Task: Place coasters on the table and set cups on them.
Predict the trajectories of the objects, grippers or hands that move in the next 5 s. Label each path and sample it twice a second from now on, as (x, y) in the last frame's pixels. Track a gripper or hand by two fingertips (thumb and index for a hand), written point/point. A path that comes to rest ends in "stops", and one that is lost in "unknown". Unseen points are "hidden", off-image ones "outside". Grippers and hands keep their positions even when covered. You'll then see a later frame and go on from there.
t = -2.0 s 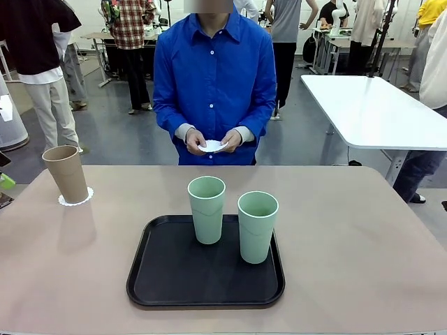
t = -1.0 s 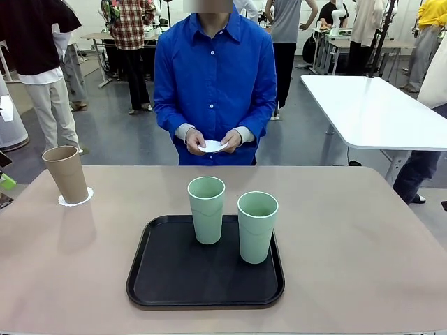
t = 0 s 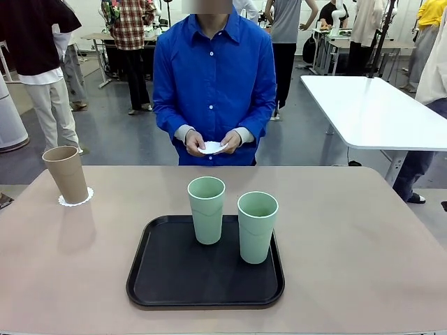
white paper coaster: (212, 148) (212, 148) (212, 147) (213, 147) (213, 147) (209, 149) (203, 151) hidden hidden hidden hidden
white paper coaster: (212, 148) (212, 148) (213, 147) (214, 147) (214, 147) (216, 143) (217, 137) (215, 137) (213, 137) (206, 138) (196, 140)
hand on the left: (204, 149)/(205, 154) (203, 148)/(204, 154) (203, 147)/(205, 154) (205, 147)/(205, 154) (204, 147)/(206, 153) (199, 148)/(202, 154) (193, 147)/(197, 154) (196, 141)/(197, 150) (199, 135)/(198, 147) (196, 134)/(195, 144) (188, 138)/(190, 143)
hand on the right: (221, 145)/(219, 153) (220, 144)/(218, 153) (221, 144)/(219, 152) (222, 144)/(220, 152) (222, 144)/(220, 152) (223, 140)/(217, 147) (222, 135)/(212, 141) (220, 135)/(210, 141) (217, 135)/(208, 141) (209, 137)/(201, 142) (199, 138)/(192, 143)

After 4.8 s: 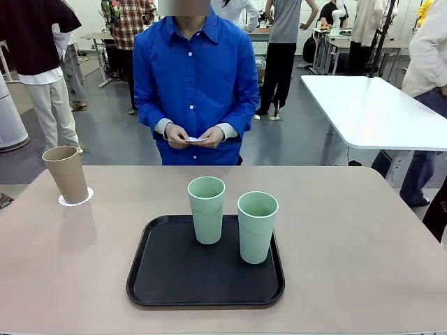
white paper coaster: (196, 140) (196, 140) (203, 141) (211, 143) (214, 145) stops
hand on the left: (188, 138)/(190, 143) (188, 138)/(190, 143) (195, 139)/(196, 144) (204, 141)/(204, 146) (207, 143)/(206, 148) stops
hand on the right: (199, 138)/(192, 143) (199, 138)/(192, 143) (207, 139)/(200, 144) (215, 142)/(210, 147) (219, 143)/(214, 149) stops
robot's left gripper: outside outside outside outside (48, 180)/(49, 173) (63, 191)/(60, 181) (59, 187)/(57, 177) (106, 194)/(103, 174) (133, 198)/(138, 179) (146, 190)/(154, 172) (152, 190)/(157, 174)

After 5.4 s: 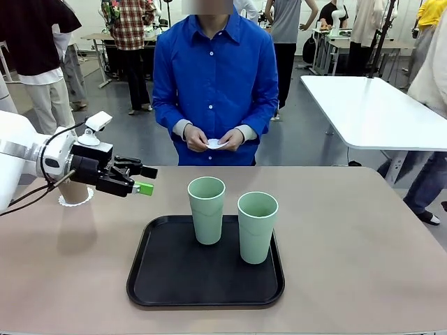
robot's left gripper: (153, 190)/(158, 174) (147, 208)/(155, 187) (162, 218)/(167, 198) (177, 219)/(181, 198) (177, 218)/(181, 197) (182, 223)/(186, 203) (184, 224)/(188, 205) (184, 222)/(188, 202) (187, 225)/(191, 205) (191, 230)/(196, 209) (195, 231)/(200, 210)

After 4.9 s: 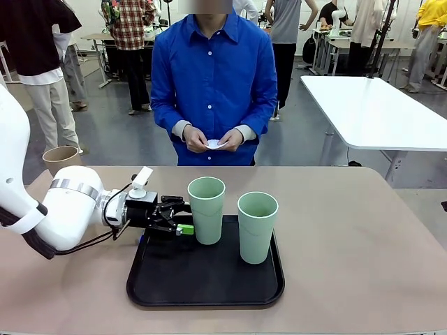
green plastic cup: (207, 209) (207, 209) (208, 210) (211, 212) (212, 212) (213, 213) (213, 186) (215, 155) (215, 146) (209, 132) (213, 141)
robot's left gripper: (194, 230)/(198, 210) (198, 232)/(204, 212) (204, 235)/(209, 214) (210, 237)/(216, 216) (218, 236)/(223, 219) (221, 233)/(224, 220) (220, 212)/(224, 193) (224, 173)/(227, 156) (223, 172)/(226, 156) (218, 151)/(219, 138) (218, 159)/(221, 148)

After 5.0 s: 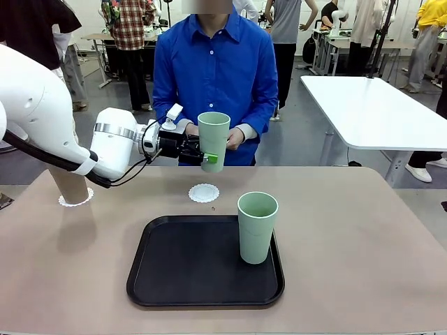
green plastic cup: (213, 141) (212, 142) (209, 148) (207, 153) (204, 159) (203, 165) (204, 167) stops
robot's left gripper: (218, 159)/(221, 148) (217, 161)/(219, 149) (214, 167)/(217, 156) (211, 172)/(215, 160) (209, 178)/(214, 166) (207, 182)/(211, 171) (209, 185)/(213, 173) stops

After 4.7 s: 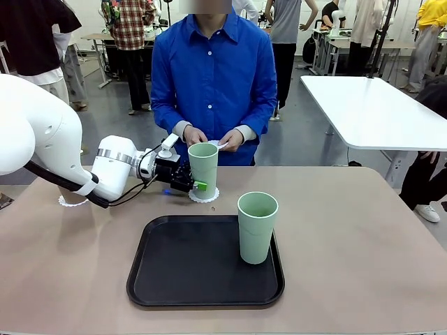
robot's left gripper: (207, 187)/(213, 173) (207, 187)/(213, 173) (205, 189)/(212, 175) (203, 187)/(210, 173) (198, 188)/(206, 174) (195, 184)/(202, 169) (186, 180)/(194, 164) (169, 176)/(173, 156) (149, 174)/(149, 151) stops

